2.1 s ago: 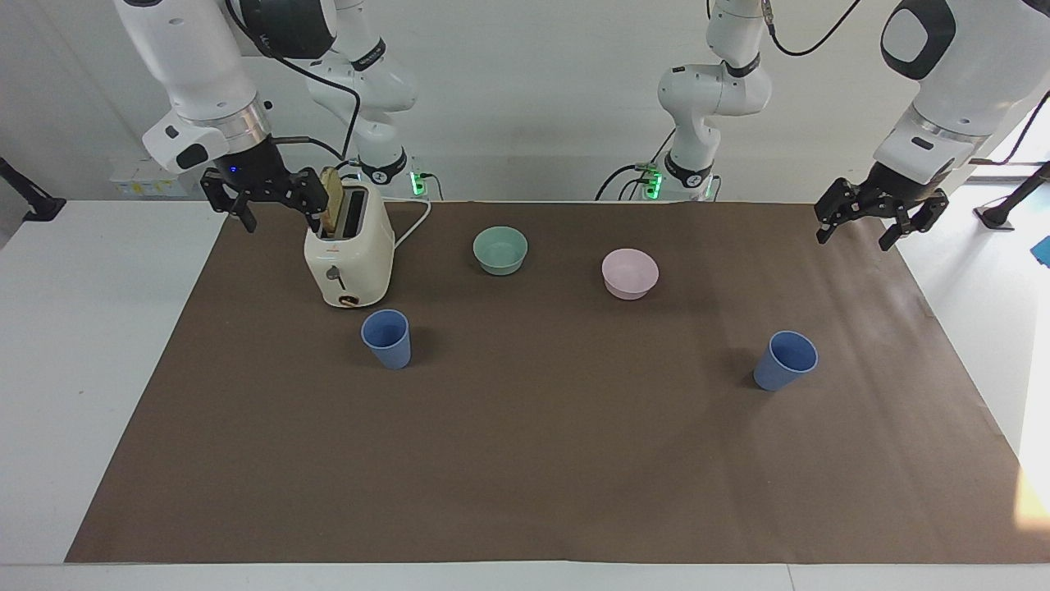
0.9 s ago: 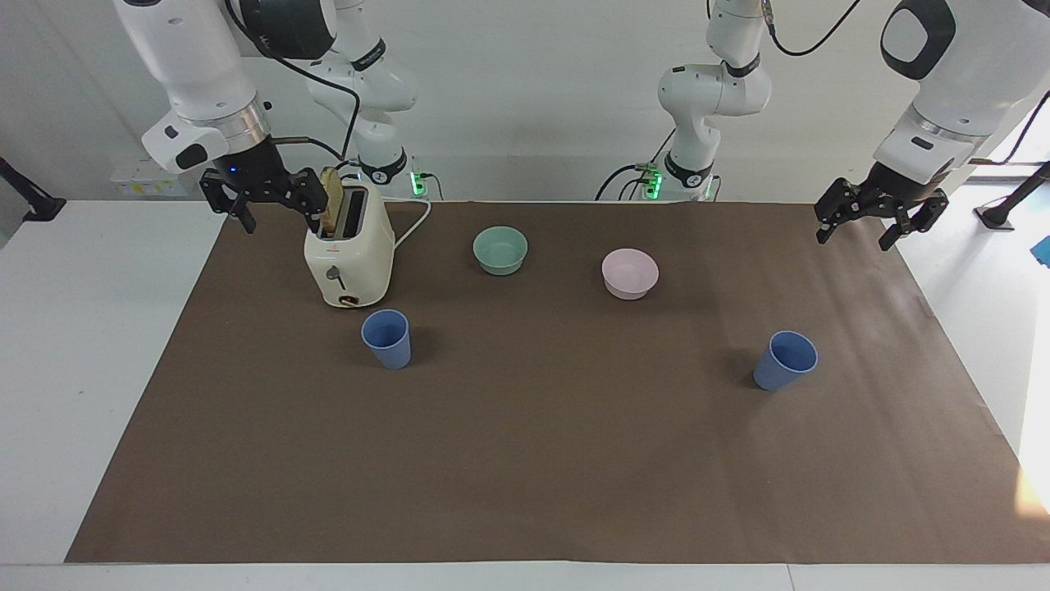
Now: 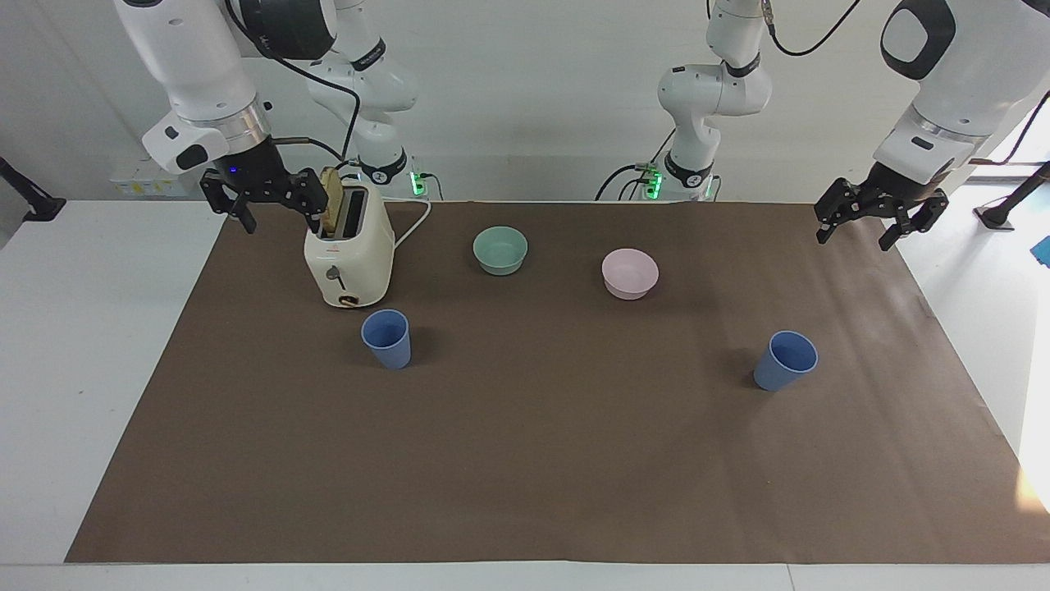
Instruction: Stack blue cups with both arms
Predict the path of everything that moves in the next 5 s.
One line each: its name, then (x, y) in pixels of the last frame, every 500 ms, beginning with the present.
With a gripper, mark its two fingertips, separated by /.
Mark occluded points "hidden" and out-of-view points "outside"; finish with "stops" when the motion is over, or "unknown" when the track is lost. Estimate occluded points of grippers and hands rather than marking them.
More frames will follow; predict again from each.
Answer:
robot's left gripper: (823, 240)/(882, 246) (823, 240)/(882, 246) (823, 240)/(882, 246) (823, 240)/(882, 246) (823, 240)/(882, 246) (823, 240)/(881, 246) (823, 240)/(882, 246) (824, 240)/(882, 246) (828, 246)/(887, 251) (818, 287)/(874, 292) (798, 350)/(849, 354)

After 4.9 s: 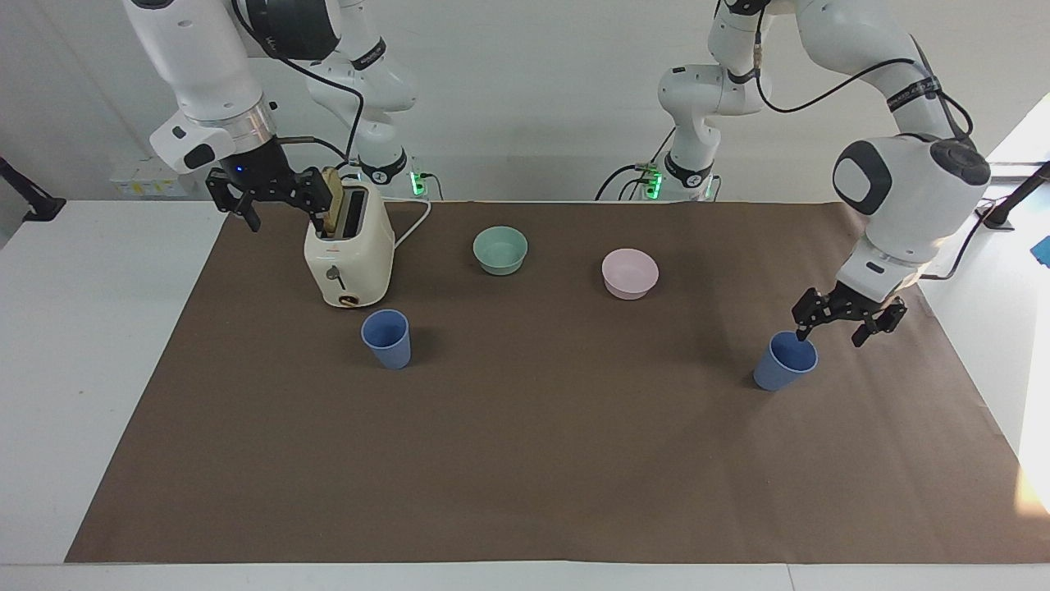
blue cup: (786, 360) (786, 360) (787, 360) (777, 359) (702, 353) (607, 341) (568, 330) stops
robot's left gripper: (802, 339)/(855, 343) (788, 363)/(836, 367) (796, 370)/(807, 370) (801, 364)/(803, 364) (715, 358)/(717, 358) (617, 345)/(618, 345) (579, 338)/(587, 339) (593, 335)/(637, 335) (692, 284)/(742, 289) (787, 253)/(842, 258) (823, 228)/(880, 232)
robot's right gripper: (259, 227)/(318, 228) (259, 227)/(318, 228) (259, 227)/(318, 228) (259, 227)/(318, 228) (259, 228)/(318, 228) (259, 228)/(318, 228) (258, 227)/(317, 228) (258, 231)/(317, 232) (280, 277)/(333, 277) (320, 333)/(368, 332) (341, 347)/(382, 345)

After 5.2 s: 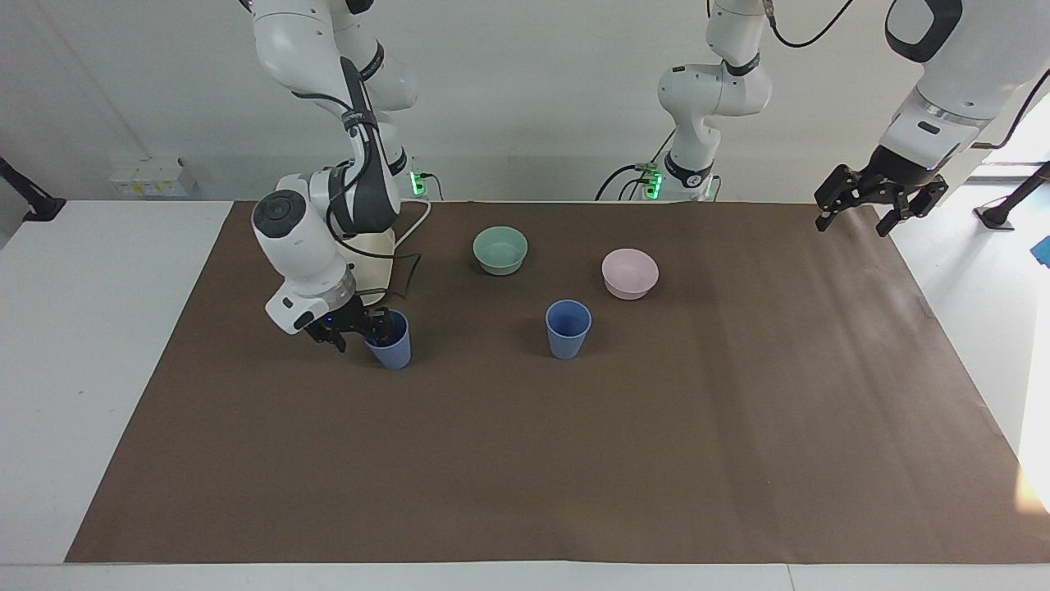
blue cup: (387, 338) (393, 339) (413, 335) (484, 314) (560, 292) (569, 304) (568, 318) stops
robot's right gripper: (350, 349)/(376, 347) (364, 349)/(366, 349) (415, 328)/(418, 328) (494, 302)/(497, 302) (542, 289)/(545, 289) (545, 299)/(548, 299) (543, 321)/(546, 321) (538, 322)/(557, 323) (514, 301)/(563, 305) (438, 247)/(494, 252) (317, 217)/(378, 219)

